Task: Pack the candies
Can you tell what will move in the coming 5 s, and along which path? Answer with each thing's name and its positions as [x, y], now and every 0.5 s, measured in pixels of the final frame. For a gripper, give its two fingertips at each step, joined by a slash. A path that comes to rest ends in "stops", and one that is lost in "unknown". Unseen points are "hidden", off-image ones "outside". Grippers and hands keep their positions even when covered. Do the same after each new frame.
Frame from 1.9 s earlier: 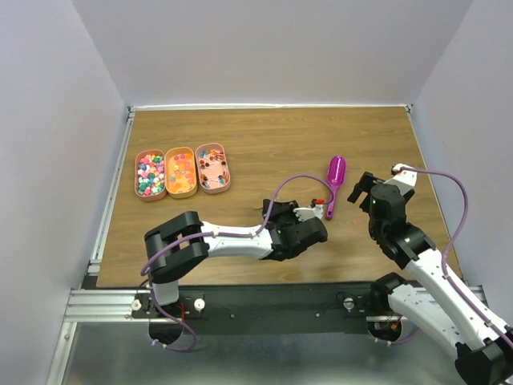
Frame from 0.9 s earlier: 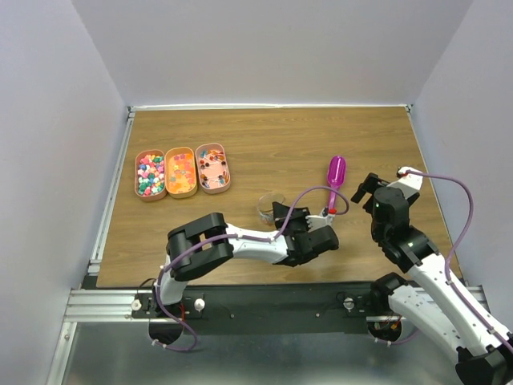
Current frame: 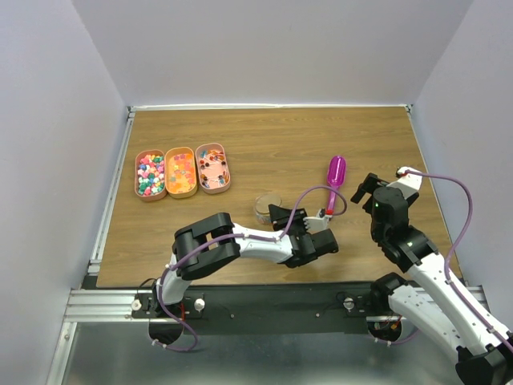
robot's left gripper: [271, 206]/[272, 208] [272, 205]/[275, 212] [274, 205]/[278, 214] [272, 203]/[277, 213] [272, 203]/[277, 215] [270, 203]/[275, 215] [270, 202]/[278, 217] [271, 202]/[279, 219] [269, 200]/[278, 217] [264, 172]/[281, 186] [190, 165]/[212, 167]
robot's right gripper: [363, 184]/[390, 196] [363, 184]/[389, 196] [363, 184]/[389, 196] [363, 184]/[389, 196] [363, 184]/[389, 196] [363, 184]/[389, 196] [363, 184]/[389, 196] [363, 184]/[389, 196] [362, 185]/[389, 196] [344, 182]/[370, 188] [281, 195]/[296, 193]

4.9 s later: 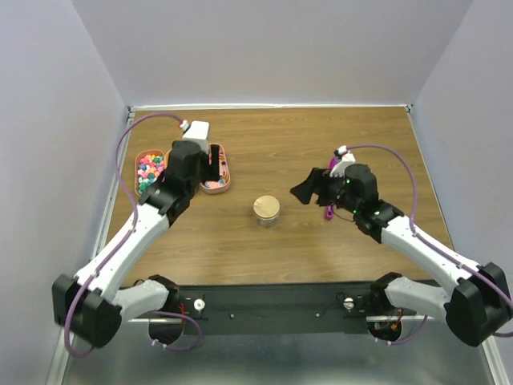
gold jar lid: [266, 206] [266, 206] [266, 206] [266, 205] [267, 207] [267, 206] [267, 206] [267, 207] [267, 206] [268, 205] [278, 202]
clear candy jar: [268, 213] [268, 213] [268, 213] [268, 213] [268, 213] [268, 213] [268, 213] [268, 213] [268, 213] [268, 212] [278, 209]
robot's left gripper: [195, 160]/[218, 163] [184, 168]/[207, 169] [184, 169]/[206, 169] [184, 169]/[206, 169] [184, 169]/[206, 169] [186, 169]/[208, 170] [200, 172]/[220, 172] [214, 188]/[231, 189] [241, 205]/[258, 205] [251, 213]/[272, 209] [266, 203]/[288, 204]
robot's right gripper: [291, 190]/[310, 189] [253, 212]/[263, 206] [250, 222]/[260, 216] [253, 226]/[263, 220] [244, 202]/[257, 194] [250, 207]/[262, 200] [251, 210]/[262, 202] [250, 213]/[262, 205] [277, 186]/[295, 180] [283, 193]/[302, 187] [287, 190]/[306, 183]

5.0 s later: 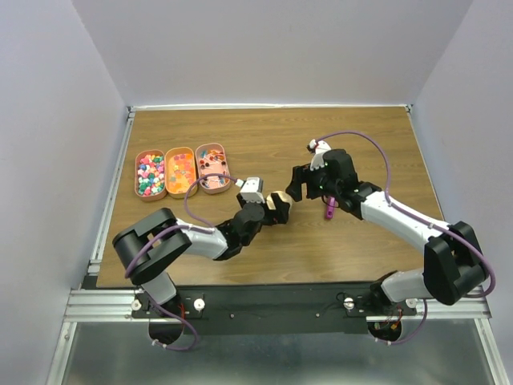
robot's left gripper: [266, 203]/[288, 204] [257, 205]/[278, 214] [258, 219]/[277, 234] [266, 207]/[283, 223] [274, 203]/[289, 220] stops
robot's right gripper: [287, 190]/[306, 183] [289, 187]/[309, 180] [289, 187]/[308, 180] [287, 188]/[306, 181] [289, 189]/[308, 182] [291, 193]/[302, 189] [292, 199]/[296, 197] [295, 199]/[295, 199] [299, 211]/[304, 211] [287, 185]/[296, 181] [286, 196]/[293, 193]

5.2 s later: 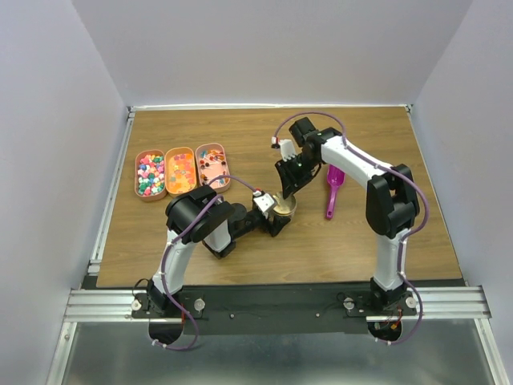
robot's right gripper: [284, 198]/[290, 194] [287, 198]/[291, 196] [294, 214]/[294, 214] [292, 203]/[302, 199] [282, 196]/[290, 190] [285, 197]/[289, 194] [290, 199]/[293, 198] [293, 205]/[298, 203] [283, 195]/[289, 192] [284, 196]/[288, 194] [293, 214]/[296, 213]

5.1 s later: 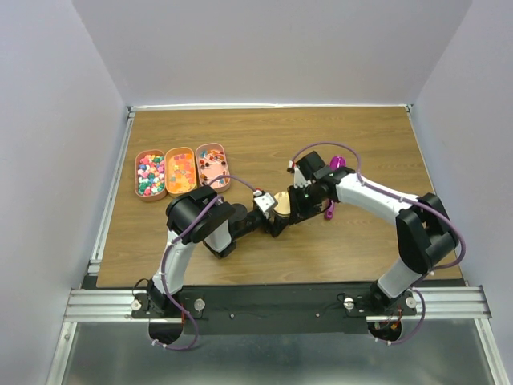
robot's right gripper: [291, 222]/[294, 221] [293, 192]/[300, 191] [287, 197]/[293, 195] [292, 198]/[293, 198] [298, 225]/[298, 225] [293, 198]/[300, 196] [288, 193]/[294, 190] [287, 196]/[291, 194] [293, 197]/[293, 197] [286, 191]/[297, 188] [292, 191]/[311, 185]

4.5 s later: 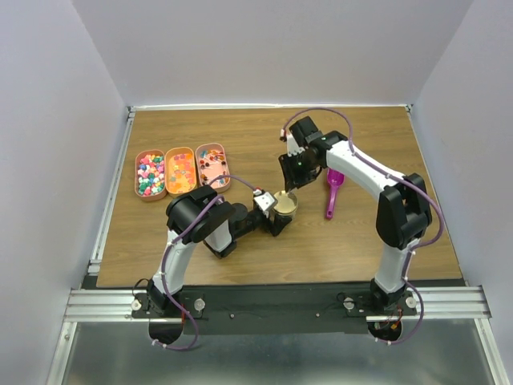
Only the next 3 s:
gold jar lid: [285, 202] [284, 202] [283, 201] [281, 197] [279, 194] [278, 190] [277, 189]
clear candy jar: [285, 209] [284, 209] [283, 207] [281, 204] [279, 200] [278, 197] [277, 197]
robot's left gripper: [277, 202]/[290, 217] [273, 202]/[289, 218] [255, 219]/[272, 232] [244, 161]/[267, 169] [194, 171]/[222, 171] [105, 190]/[134, 186] [89, 202]/[116, 196]
robot's right gripper: [286, 191]/[297, 188] [292, 191]/[311, 185] [291, 203]/[308, 198] [277, 230]/[288, 227] [273, 210]/[284, 207] [326, 174]/[355, 174] [379, 178]/[411, 186]

